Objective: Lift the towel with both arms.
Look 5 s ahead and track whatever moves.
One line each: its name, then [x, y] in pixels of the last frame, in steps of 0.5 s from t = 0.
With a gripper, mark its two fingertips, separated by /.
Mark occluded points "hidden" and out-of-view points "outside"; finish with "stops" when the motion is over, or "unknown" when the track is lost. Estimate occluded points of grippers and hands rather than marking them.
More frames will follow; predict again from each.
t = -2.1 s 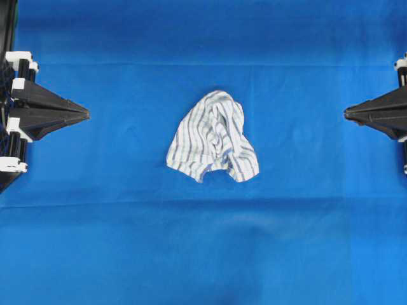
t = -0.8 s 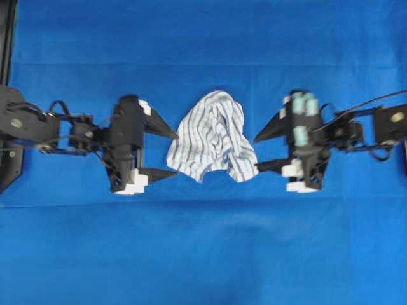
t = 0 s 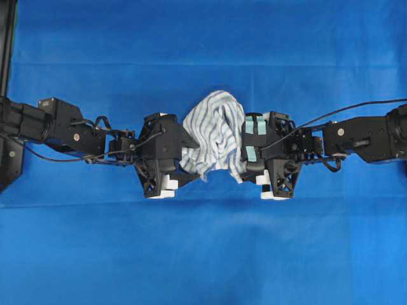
blue-striped white towel: [214, 137] [216, 135] [222, 150] [215, 113] [206, 91] [204, 102] [202, 130] [202, 143] [202, 147] [202, 146] [203, 143]
robot's left gripper: [198, 151]/[197, 184] [197, 156]/[197, 162] [189, 142]/[188, 149] [167, 112]/[166, 122] [147, 80]/[146, 91] [148, 66]/[146, 98] [152, 56]/[146, 128] [170, 111]/[165, 166] [194, 151]/[189, 196] [200, 164]/[196, 205] [195, 179]/[194, 185]
robot's right gripper: [238, 181]/[239, 148] [239, 167]/[239, 155] [239, 144]/[240, 129] [244, 104]/[244, 85] [246, 82]/[246, 60] [247, 91]/[247, 51] [246, 107]/[248, 40] [237, 162]/[239, 113] [238, 182]/[240, 141] [240, 184]/[243, 148] [241, 173]/[242, 159]

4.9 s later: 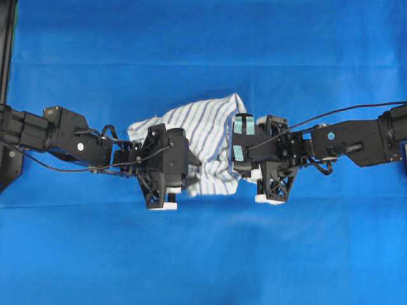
blue-striped white towel: [203, 144] [202, 142] [202, 138] [193, 121] [193, 97] [197, 92] [208, 125] [212, 135] stops
robot's left gripper: [197, 175]/[196, 190] [191, 179]/[191, 182] [180, 150]/[179, 154] [156, 85]/[156, 90] [142, 53]/[142, 59] [143, 48]/[142, 64] [155, 33]/[149, 110] [181, 101]/[176, 158] [188, 128]/[185, 174] [197, 144]/[194, 183] [196, 162]/[196, 166]
robot's right gripper: [240, 174]/[242, 158] [240, 168]/[241, 154] [233, 138]/[235, 120] [242, 71]/[246, 47] [255, 43]/[260, 15] [255, 51]/[258, 22] [248, 87]/[259, 16] [236, 139]/[243, 87] [236, 154]/[241, 113] [232, 166]/[236, 130] [233, 153]/[234, 138]

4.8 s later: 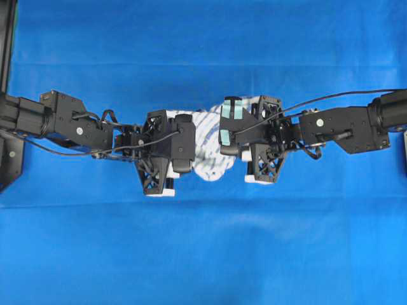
blue-striped white towel: [211, 133] [207, 133] [199, 118] [198, 91] [198, 67] [198, 58] [194, 72] [187, 107] [181, 141] stops
robot's left gripper: [198, 157]/[197, 171] [193, 157]/[193, 162] [176, 132]/[175, 137] [149, 100]/[148, 107] [131, 64]/[131, 72] [129, 60]/[128, 67] [122, 28]/[117, 83] [122, 27]/[115, 106] [159, 105]/[152, 161] [170, 157]/[160, 204] [177, 169]/[169, 210]
robot's right gripper: [232, 157]/[234, 135] [231, 146]/[233, 131] [236, 115]/[240, 97] [252, 83]/[257, 60] [274, 51]/[280, 23] [278, 47]/[283, 18] [274, 71]/outside [270, 74]/[283, 1] [233, 137]/[240, 85] [209, 173]/[214, 131] [205, 190]/[209, 153]

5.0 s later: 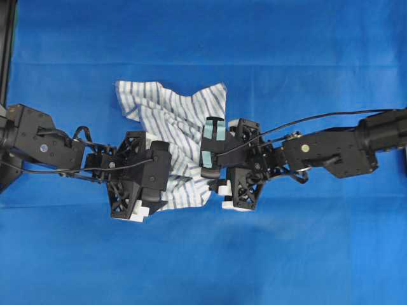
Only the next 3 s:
blue-striped white towel: [178, 140] [178, 140] [180, 134] [182, 129] [180, 109] [179, 71] [184, 51]
robot's left gripper: [177, 169]/[169, 210] [173, 174]/[168, 197] [166, 180]/[165, 184] [168, 152]/[167, 156] [149, 92]/[148, 98] [116, 32]/[116, 40] [120, 25]/[120, 33]
robot's right gripper: [205, 190]/[209, 153] [207, 184]/[210, 162] [205, 175]/[207, 162] [212, 140]/[214, 124] [231, 75]/[236, 54] [259, 25]/outside [267, 25]/outside

